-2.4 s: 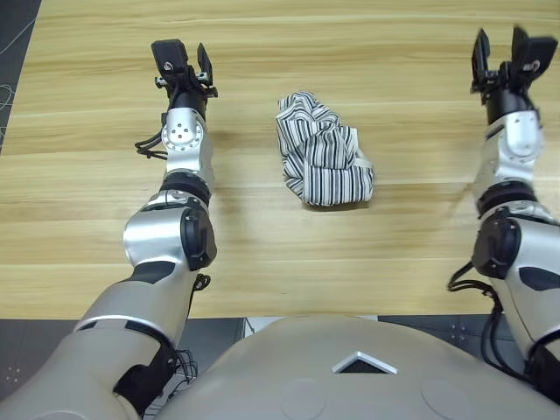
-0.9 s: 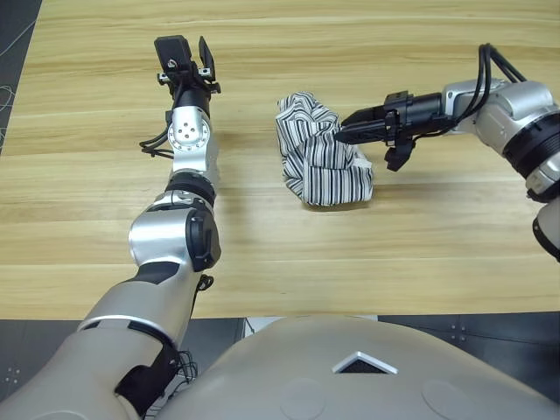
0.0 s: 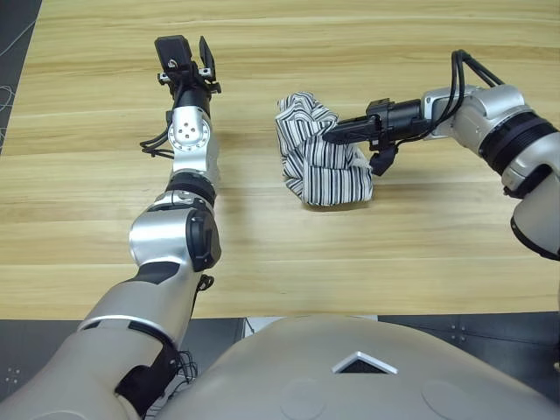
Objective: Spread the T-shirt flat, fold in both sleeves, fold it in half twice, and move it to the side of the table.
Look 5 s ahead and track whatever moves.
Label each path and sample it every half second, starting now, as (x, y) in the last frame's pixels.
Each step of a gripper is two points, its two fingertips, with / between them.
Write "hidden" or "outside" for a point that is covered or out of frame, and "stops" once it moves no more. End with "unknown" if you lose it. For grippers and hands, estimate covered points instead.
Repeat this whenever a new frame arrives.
black and white striped T-shirt: (322, 154) (329, 138) (336, 130) (349, 130) (362, 131) (367, 131) (367, 131) (341, 125) (304, 108) (296, 74) hidden
left gripper: (171, 39)/(202, 36) (187, 26)/(219, 28) (251, 29)/(277, 46) (341, 137)/(345, 167) (333, 152)/(331, 178) (335, 169)/(331, 188) (340, 177)/(337, 187) (306, 117)/(305, 123) (248, 30)/(249, 35) (207, 2)/(207, 8) outside
right gripper: (322, 137)/(326, 132) (357, 105)/(360, 100) (392, 79)/(393, 75) (421, 83)/(422, 78) (431, 94)/(432, 88) (433, 97)/(435, 91) (430, 97)/(432, 91) (407, 94)/(408, 88) (383, 74)/(383, 69) (402, 18)/(403, 12) outside

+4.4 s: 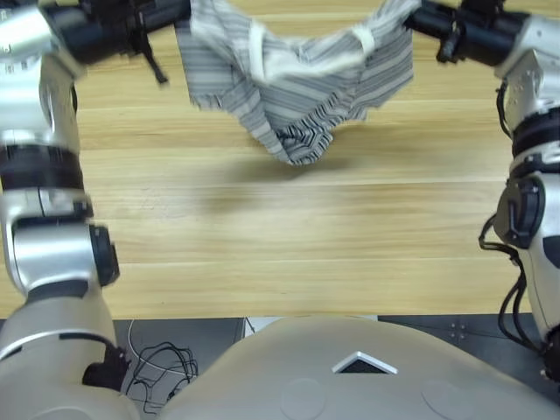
black and white striped T-shirt: (296, 74) hidden (293, 60) (280, 137) (263, 179) (265, 176) (272, 167) (309, 150) (335, 139) (334, 138) (333, 134)
left gripper: (207, 2)/(207, 8) outside (235, 33)/(235, 39) (248, 204)/(248, 209) (222, 258)/(220, 264) (244, 220)/(238, 239) (227, 166)/(225, 187) (242, 187)/(241, 206) (272, 197)/(271, 215) (308, 166)/(306, 186) (328, 139)/(328, 160)
right gripper: (402, 18)/(403, 12) outside (362, 0)/(364, 0) (367, 161)/(366, 156) (381, 200)/(379, 190) (345, 195)/(339, 169) (314, 167)/(315, 141) (345, 146)/(352, 122) (371, 136)/(380, 113) (362, 138)/(370, 114) (351, 136)/(359, 112)

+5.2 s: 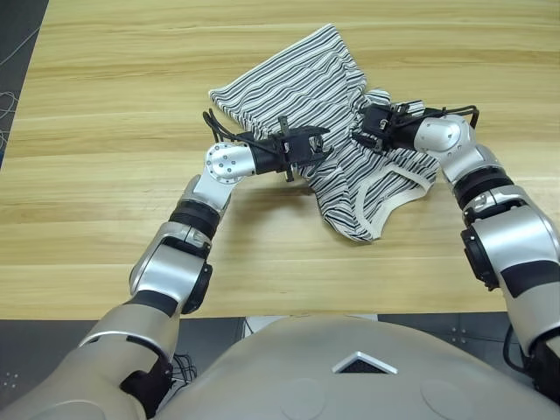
black and white striped T-shirt: (333, 134) (329, 136) (296, 152) (296, 153) (300, 151) (302, 149) (277, 164) (266, 178) stops
left gripper: (330, 130)/(333, 150) (318, 158)/(316, 173) (254, 184)/(249, 199) (211, 190)/(210, 206) (242, 167)/(238, 185) (258, 175)/(253, 190) (211, 186)/(207, 203) (194, 206)/(190, 226) (187, 198)/(183, 223) (147, 204)/(157, 230) (151, 218)/(160, 240)
right gripper: (351, 136)/(359, 111) (348, 136)/(357, 112) (339, 140)/(347, 115) (337, 140)/(344, 115) (345, 126)/(351, 99) (378, 157)/(382, 132) (366, 213)/(363, 190) (363, 228)/(360, 206) (364, 216)/(363, 191) (361, 210)/(361, 185) (362, 209)/(362, 184)

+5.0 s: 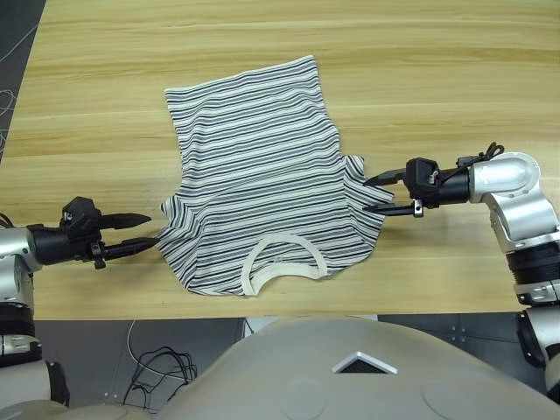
left gripper: (151, 218)/(160, 240) (160, 232)/(166, 252) (165, 233)/(167, 241) (179, 232)/(180, 236) (199, 228)/(201, 233) (219, 225)/(222, 231) (234, 223)/(237, 232) (242, 224)/(243, 241) (245, 220)/(243, 246) (240, 212)/(240, 239) (235, 203)/(237, 232)
right gripper: (362, 209)/(362, 184) (362, 210)/(363, 185) (360, 211)/(362, 186) (358, 214)/(359, 190) (355, 219)/(356, 195) (352, 223)/(352, 199) (351, 226)/(350, 202) (353, 223)/(352, 198) (359, 215)/(360, 191) (369, 209)/(370, 186) (379, 202)/(381, 182)

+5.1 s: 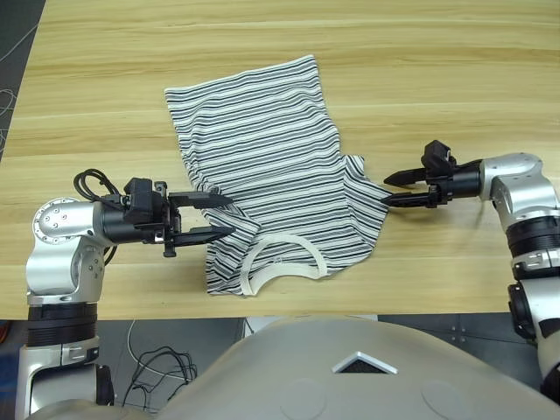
left gripper: (234, 201)/(236, 230) (234, 201)/(236, 230) (233, 200)/(235, 229) (233, 199)/(235, 228) (233, 198)/(235, 227) (226, 202)/(228, 234) (208, 212)/(208, 255) (212, 261)/(196, 295) (236, 262)/(216, 293) (245, 258)/(229, 278) (242, 266)/(237, 274)
right gripper: (381, 201)/(383, 181) (379, 207)/(383, 195) (373, 200)/(378, 193) (352, 210)/(354, 201) (331, 220)/(330, 209) (338, 225)/(334, 208) (388, 222)/(381, 195) (366, 256)/(354, 237) (353, 256)/(341, 241) (343, 252)/(336, 242) (342, 248)/(339, 243)

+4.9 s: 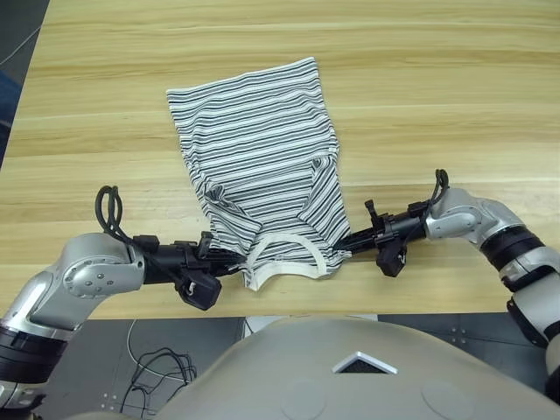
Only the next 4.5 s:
black and white striped T-shirt: (263, 172) (264, 186) (262, 171) (262, 163) (262, 155) (260, 151) (260, 151) (267, 154) (283, 160) (284, 156)
left gripper: (247, 259)/(242, 267) (225, 280)/(221, 288) (213, 237)/(210, 245) (204, 191)/(204, 200) (195, 145)/(198, 154) (190, 96)/(201, 115) (222, 122)/(228, 143) (246, 188)/(243, 204) (243, 164)/(236, 177) (209, 142)/(201, 154)
right gripper: (336, 250)/(333, 246) (359, 230)/(355, 223) (346, 180)/(344, 171) (333, 147)/(333, 137) (320, 114)/(323, 103) (311, 86)/(317, 71) (306, 96)/(311, 79) (304, 159)/(306, 143) (299, 212)/(297, 196) (311, 166)/(311, 149)

